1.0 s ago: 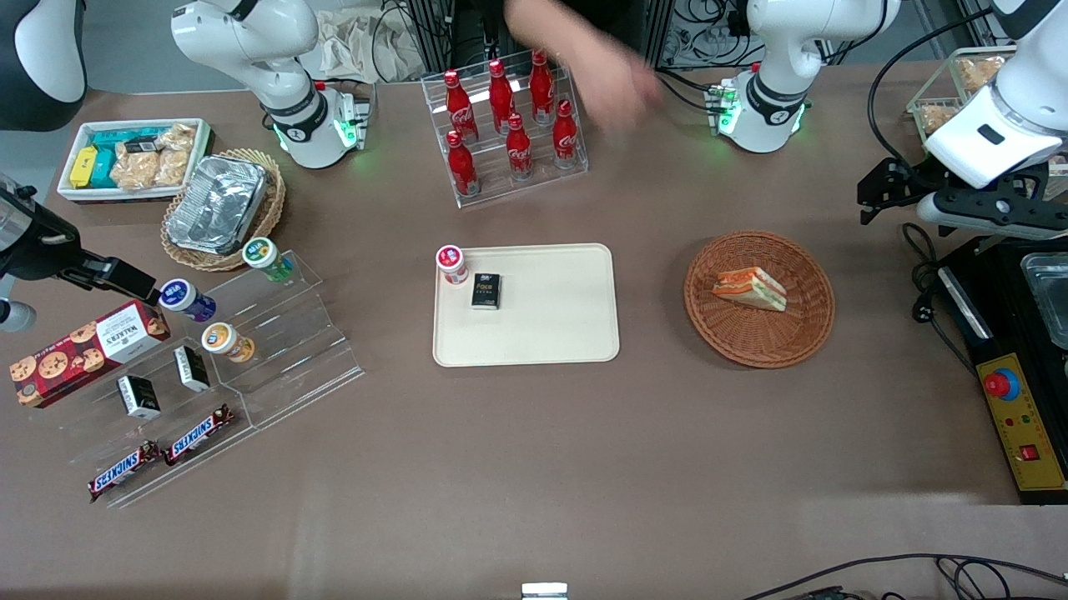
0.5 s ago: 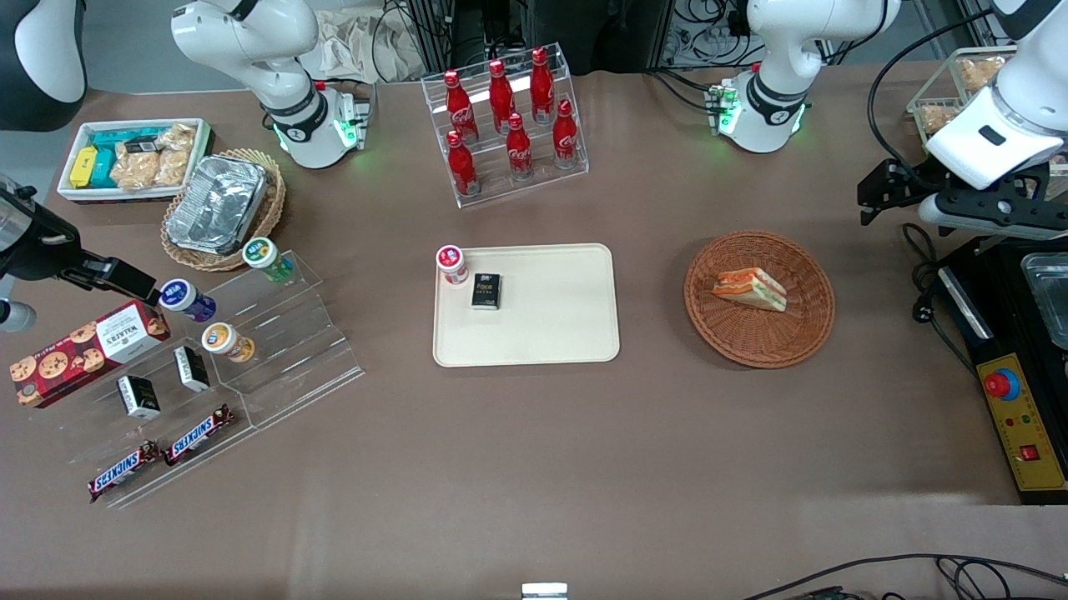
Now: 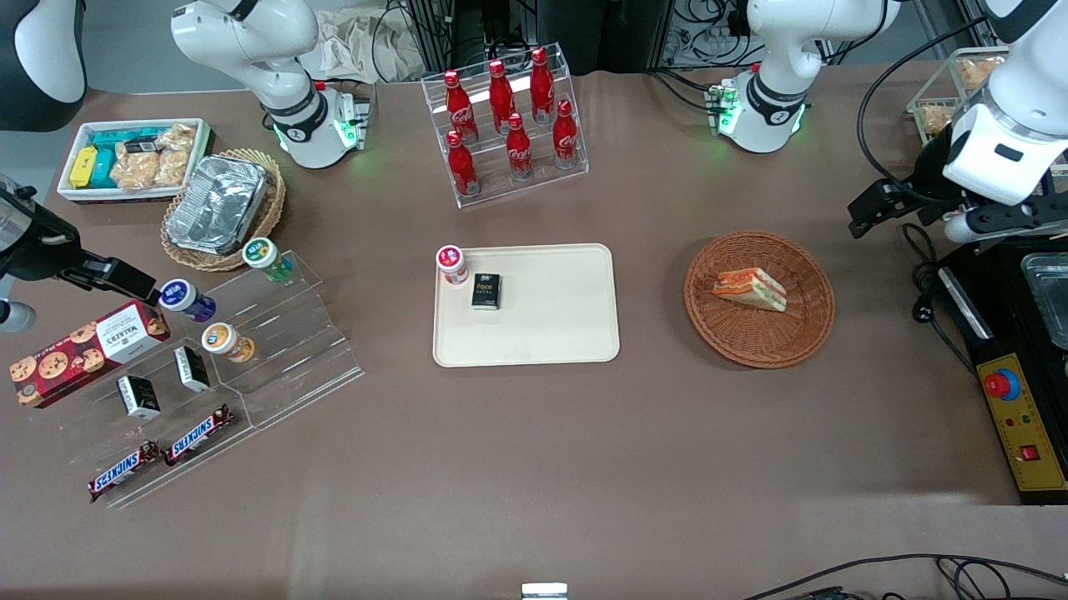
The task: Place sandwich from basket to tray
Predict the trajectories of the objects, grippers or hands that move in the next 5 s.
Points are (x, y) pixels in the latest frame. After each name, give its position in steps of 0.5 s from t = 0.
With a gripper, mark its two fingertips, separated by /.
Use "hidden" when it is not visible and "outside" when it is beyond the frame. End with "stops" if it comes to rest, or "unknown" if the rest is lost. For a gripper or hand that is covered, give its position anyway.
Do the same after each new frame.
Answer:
wrapped triangular sandwich: (751, 288) (751, 288) (751, 288) (751, 288) (751, 288) (751, 288) (751, 289) (752, 291) (772, 273) (789, 258) (756, 258)
gripper: (855, 232)/(915, 220) (809, 234)/(856, 204) (794, 244)/(835, 208) (764, 279)/(795, 243) (753, 284)/(775, 247) (751, 299)/(767, 260) (746, 307)/(758, 272) (747, 300)/(751, 286) (763, 283)/(768, 274) (793, 251)/(802, 244) (754, 228)/(766, 226)

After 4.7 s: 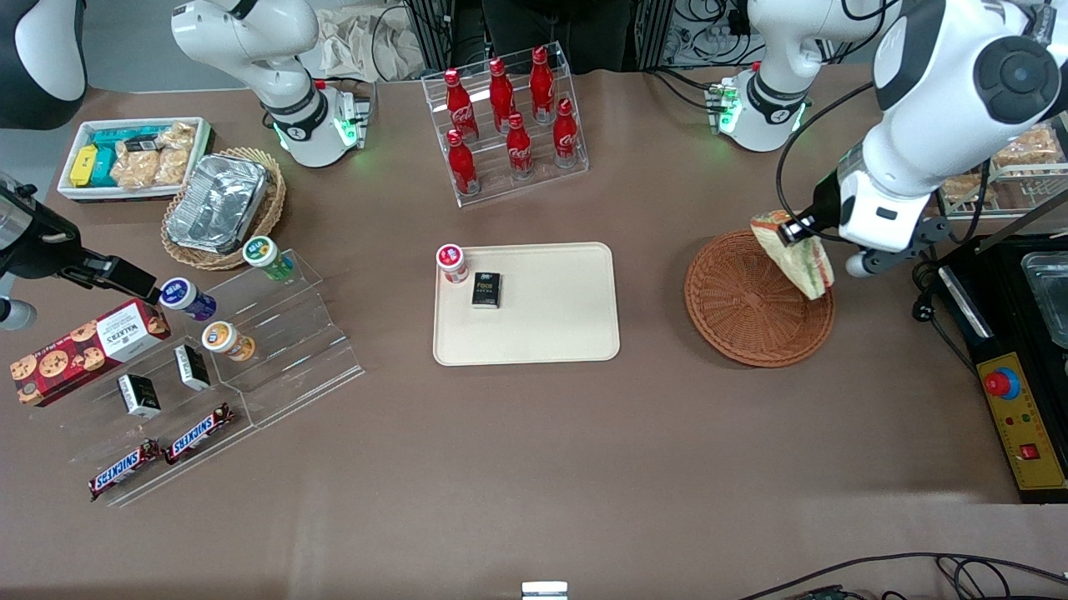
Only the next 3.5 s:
wrapped triangular sandwich: (794, 253) (736, 260) (677, 266) (623, 274) (598, 284) stops
gripper: (786, 241)/(796, 236) (724, 217)/(736, 216) (641, 217)/(652, 217) (613, 251)/(623, 252) (592, 263)/(601, 265) (582, 271)/(601, 275) (575, 273)/(624, 278) (681, 243)/(741, 241)

